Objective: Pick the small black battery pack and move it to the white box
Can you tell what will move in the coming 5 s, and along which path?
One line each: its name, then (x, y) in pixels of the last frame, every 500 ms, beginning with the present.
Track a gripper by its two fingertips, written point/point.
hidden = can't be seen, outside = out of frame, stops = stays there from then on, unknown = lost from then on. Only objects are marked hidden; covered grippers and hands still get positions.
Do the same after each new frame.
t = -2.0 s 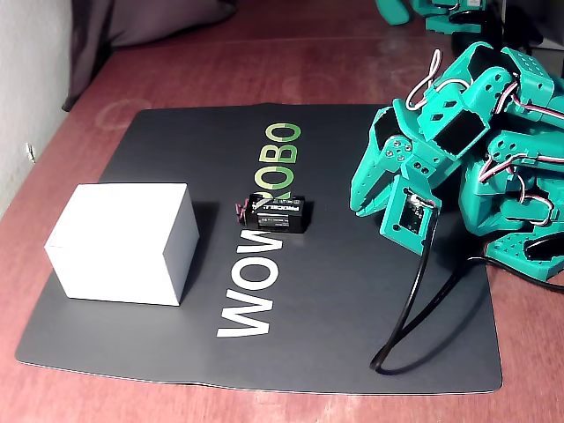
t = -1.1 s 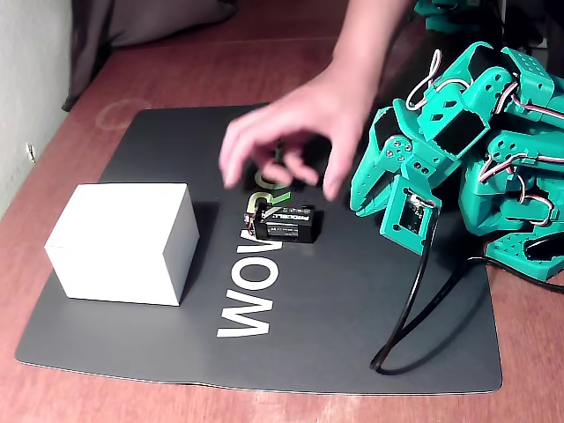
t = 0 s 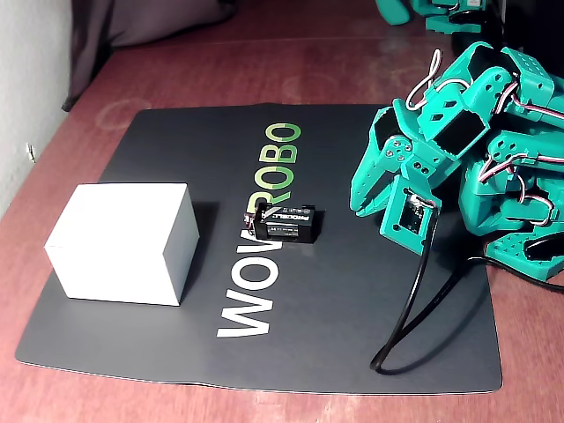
gripper: (355, 211)/(354, 210) (355, 211)/(354, 211) (355, 211)/(354, 211) (346, 197)/(346, 197) (291, 133)/(290, 133) (281, 121)/(281, 121) (285, 146)/(283, 155) (296, 161)/(293, 185) (281, 178)/(282, 208) (289, 198)/(289, 228) (286, 207)/(284, 238)

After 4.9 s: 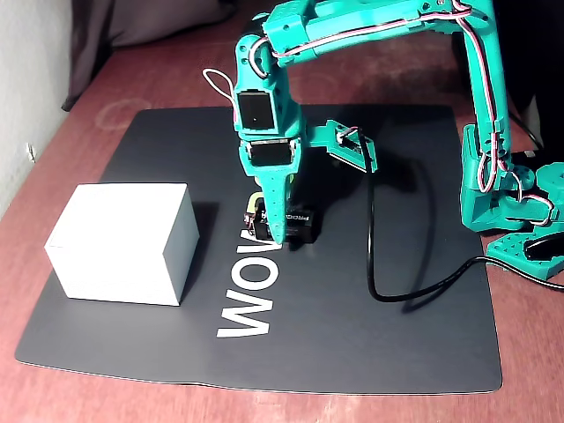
small black battery pack: (283, 224) (283, 224) (283, 224) (283, 225) (283, 226) (283, 227) (283, 227) (283, 227) (283, 227) (276, 220) (270, 213)
gripper: (281, 204)/(278, 235) (284, 214)/(281, 246) (290, 221)/(288, 253) (280, 225)/(278, 244) (283, 225)/(282, 243) (284, 225)/(283, 240) (284, 225)/(282, 239) (284, 225)/(283, 238) (284, 225)/(283, 238) (280, 217)/(278, 229) (276, 211)/(273, 223)

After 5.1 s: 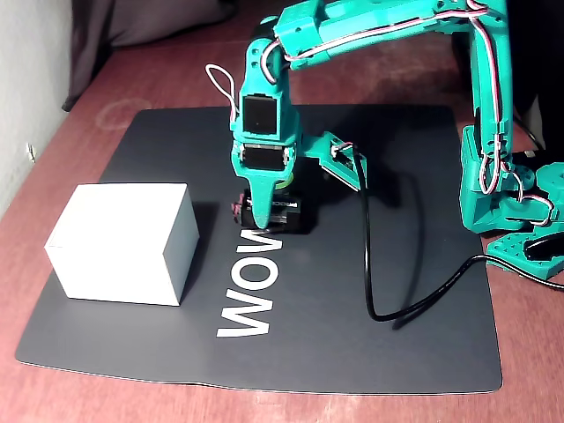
small black battery pack: (269, 211) (152, 164) (78, 152) (86, 191) (105, 210) (110, 223) (105, 235) (99, 246) (96, 253) stops
gripper: (266, 207)/(264, 219) (146, 154)/(134, 161) (79, 149)/(63, 147) (87, 193)/(71, 193) (106, 208)/(91, 212) (123, 226)/(109, 231) (124, 228)/(110, 234) (124, 227)/(108, 234) (123, 227)/(104, 235) (110, 178)/(89, 182) (137, 97)/(113, 95)

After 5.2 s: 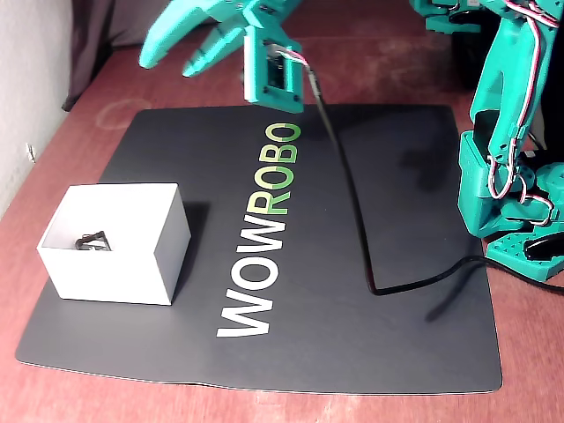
gripper: (179, 75)/(153, 67) (310, 123)/(286, 115) (315, 142)/(296, 121) (359, 195)/(337, 179) (364, 216)/(341, 203) (364, 217)/(343, 205) (365, 216)/(355, 211) (366, 215)/(365, 215) stops

